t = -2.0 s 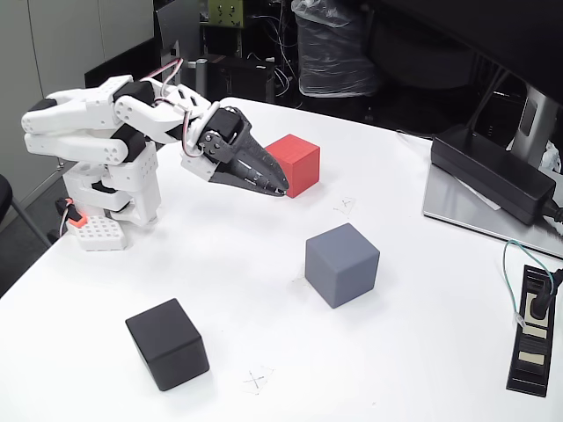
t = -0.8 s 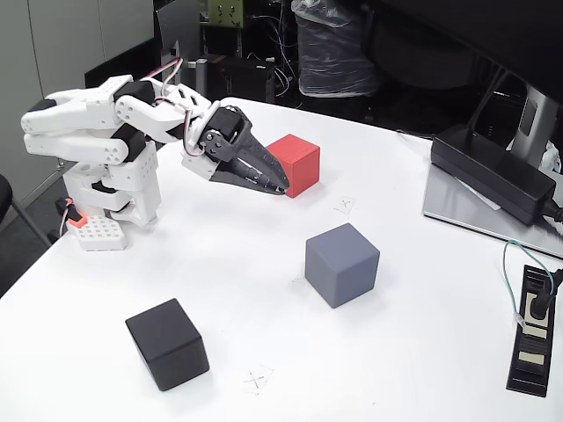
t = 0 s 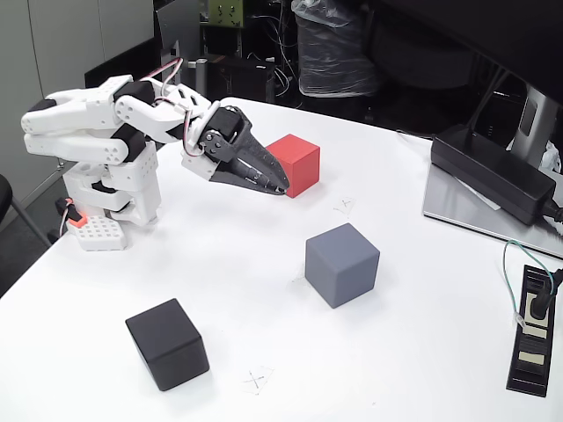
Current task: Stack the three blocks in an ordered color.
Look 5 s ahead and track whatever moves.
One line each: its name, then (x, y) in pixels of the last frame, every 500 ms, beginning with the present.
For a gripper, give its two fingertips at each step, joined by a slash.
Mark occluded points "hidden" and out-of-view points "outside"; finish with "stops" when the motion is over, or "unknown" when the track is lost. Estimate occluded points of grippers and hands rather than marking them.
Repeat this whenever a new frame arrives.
gripper: (287, 192)/(289, 190) (278, 205)/(280, 203) (277, 197)/(297, 165) (259, 120)/(295, 71) (281, 176)/(325, 137) (300, 236)/(344, 205) (312, 272)/(355, 243) (322, 273)/(365, 243) (327, 261)/(378, 235) (325, 260)/(381, 241) (319, 269)/(371, 255)

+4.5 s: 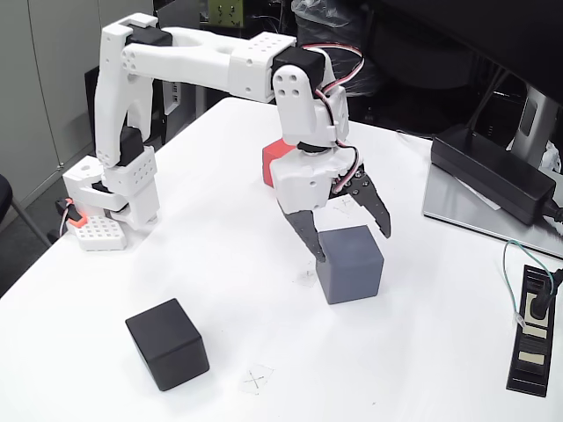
gray-blue cube: (350, 264) (350, 263) (350, 262) (346, 187) (342, 113) (317, 123) (299, 129) (293, 128) stops
gripper: (325, 260)/(381, 241) (319, 269)/(371, 255) (323, 268)/(367, 256) (337, 207)/(377, 189) (322, 122)/(348, 101) (293, 131)/(317, 114) (281, 141)/(307, 125) (271, 136)/(294, 120) (271, 136)/(296, 119) (276, 91)/(305, 59) (263, 118)/(315, 79)

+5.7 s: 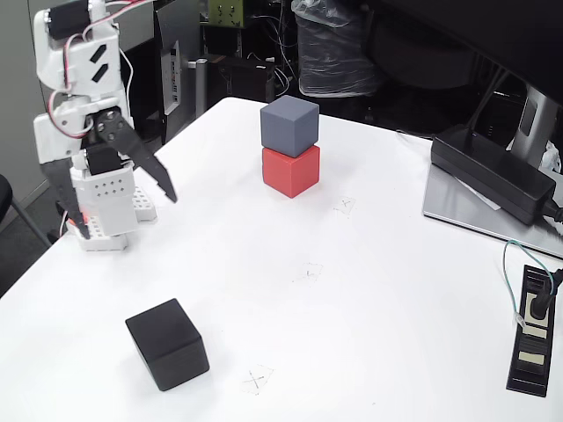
black cube: (167, 344) (167, 344) (167, 344) (166, 345) (167, 345) (178, 340) (213, 325) (247, 310) (282, 216) (316, 70) (295, 0)
gripper: (89, 237)/(169, 215) (77, 310)/(158, 292) (101, 326)/(179, 303) (108, 342)/(184, 321) (123, 348)/(194, 325) (137, 349)/(193, 327) (137, 350)/(186, 332) (190, 332)/(240, 309) (274, 250)/(323, 214) (280, 86)/(317, 50) (271, 5)/outside

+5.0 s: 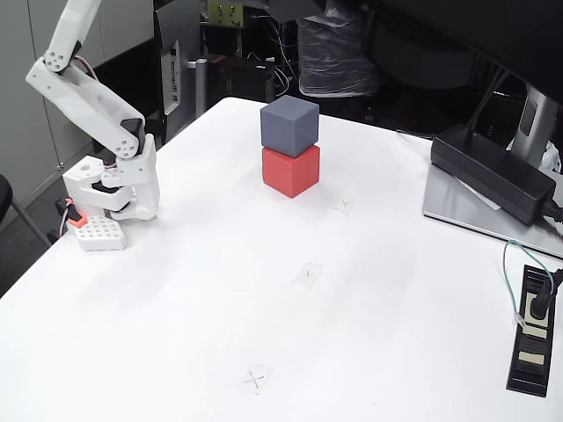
black cube: (295, 0) (287, 9) (293, 18) (300, 28) (306, 37) (305, 51) (304, 66) (303, 69) (302, 64) (297, 52) (287, 65)
gripper: (271, 5)/outside (270, 27)/outside (271, 39)/(269, 18) (298, 50)/(288, 34) (302, 50)/(290, 34) (288, 71)/(277, 53) (303, 83)/(291, 64) (303, 83)/(291, 64) (302, 73)/(289, 55) (293, 70)/(281, 52) (286, 80)/(275, 62)

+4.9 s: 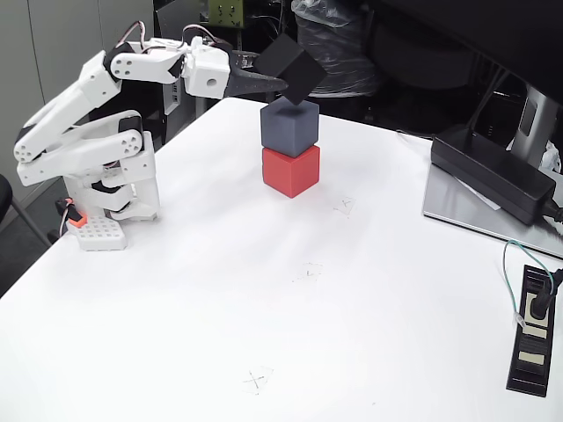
black cube: (290, 69) (273, 55) (266, 66) (277, 69) (274, 78) (283, 74) (288, 74) (289, 79) (289, 79) (277, 87) (272, 90)
gripper: (288, 84)/(277, 65) (265, 77)/(254, 59) (263, 76)/(253, 57) (266, 88)/(259, 67) (267, 91)/(261, 71) (276, 88)/(269, 68) (282, 84)/(275, 65) (283, 88)/(276, 68) (283, 87)/(275, 66) stops

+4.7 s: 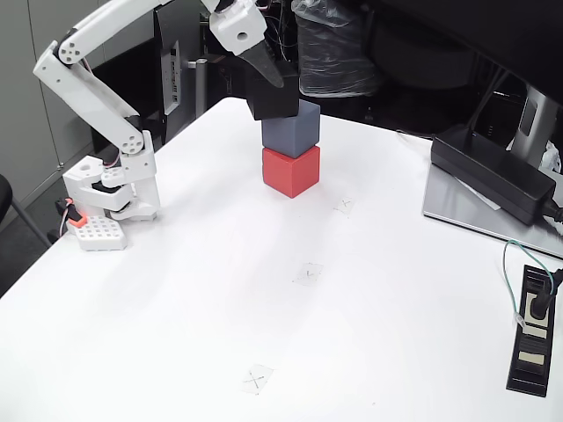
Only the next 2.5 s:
gripper: (282, 87)/(274, 65) (286, 63)/(277, 42) (287, 22)/outside (284, 38)/outside (272, 82)/(272, 81) (268, 141)/(268, 140)

